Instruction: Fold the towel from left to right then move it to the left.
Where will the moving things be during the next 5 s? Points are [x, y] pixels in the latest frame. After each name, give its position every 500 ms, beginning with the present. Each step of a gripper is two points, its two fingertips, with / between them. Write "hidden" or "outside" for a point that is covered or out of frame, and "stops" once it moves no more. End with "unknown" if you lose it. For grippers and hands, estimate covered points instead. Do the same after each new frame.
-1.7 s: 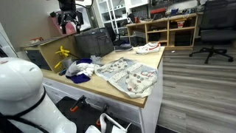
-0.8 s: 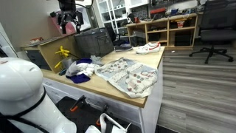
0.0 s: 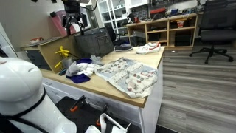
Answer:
gripper: [82, 35]/[70, 35] [94, 37]/[82, 37] [103, 40]/[93, 39] [107, 47]/[98, 47] [109, 52]/[101, 52] [110, 54]/[103, 54] [111, 55]/[104, 56] [112, 56]/[105, 56] [114, 58]/[108, 57] [113, 62]/[108, 61] [113, 63]/[110, 62]

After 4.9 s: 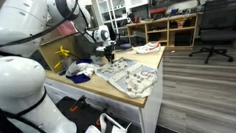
gripper: [113, 63]/[110, 62] [111, 63]/[111, 63] [110, 61]/[110, 61] [106, 59]/[106, 59] [102, 56]/[102, 56] [104, 52]/[104, 52] [107, 52]/[107, 51] [111, 51]/[111, 51] [118, 51]/[118, 51] [124, 53]/[124, 53] [127, 53]/[127, 53]

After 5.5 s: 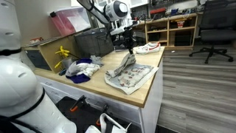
gripper: [132, 54]/[131, 54] [134, 55]/[134, 55] [136, 56]/[135, 56] [139, 54]/[133, 55] [130, 55]/[122, 55] [122, 64]/[115, 63] [123, 70]/[116, 69] [123, 74]/[116, 72] [122, 76]/[118, 75] [121, 76]/[121, 76] [121, 75]/[121, 75]

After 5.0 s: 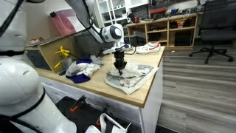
gripper: [121, 75]/[121, 75] [120, 74]/[120, 74] [123, 77]/[122, 77] [124, 82]/[124, 82] [124, 83]/[121, 84] [126, 80]/[117, 82] [127, 76]/[117, 79] [129, 67]/[118, 72] [136, 63]/[126, 68] [130, 67]/[122, 70] [123, 72]/[120, 72]

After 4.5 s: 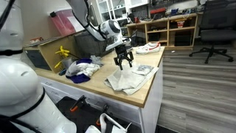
snowman patterned towel: [130, 77] [130, 77] [130, 77] [130, 77] [127, 77] [122, 77] [117, 76] [114, 76] stops
gripper: [131, 67]/[122, 70] [123, 72]/[120, 72] [118, 75]/[118, 75] [117, 76]/[117, 76] [114, 76]/[114, 76] [108, 75]/[108, 75] [103, 75]/[102, 75] [101, 75]/[101, 75] [99, 70]/[99, 70] [105, 65]/[105, 65] [113, 65]/[113, 65]

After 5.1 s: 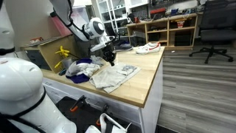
gripper: [114, 65]/[113, 66] [119, 66]/[113, 67] [121, 65]/[112, 67] [122, 67]/[113, 69] [122, 67]/[114, 70] [123, 67]/[114, 70] [124, 68]/[115, 71] [126, 67]/[118, 71] [123, 69]/[115, 71] [125, 69]/[117, 71] [128, 67]/[121, 70]

